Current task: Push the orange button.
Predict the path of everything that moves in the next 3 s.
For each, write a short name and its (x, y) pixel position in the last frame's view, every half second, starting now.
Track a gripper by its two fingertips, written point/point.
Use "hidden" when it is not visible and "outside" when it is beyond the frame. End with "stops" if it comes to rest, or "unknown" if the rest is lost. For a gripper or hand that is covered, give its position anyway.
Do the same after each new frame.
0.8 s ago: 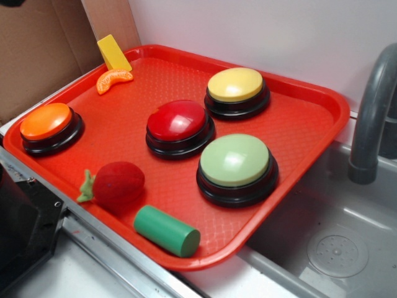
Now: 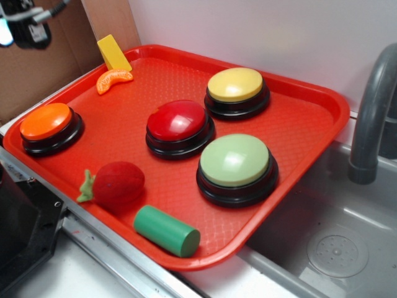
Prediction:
robot's right gripper: (22, 50)/(50, 54) (32, 79)/(56, 96) (31, 100)/(51, 121) (44, 108)/(63, 127) (37, 103)/(57, 122) (15, 79)/(39, 95) (16, 65)/(40, 83)

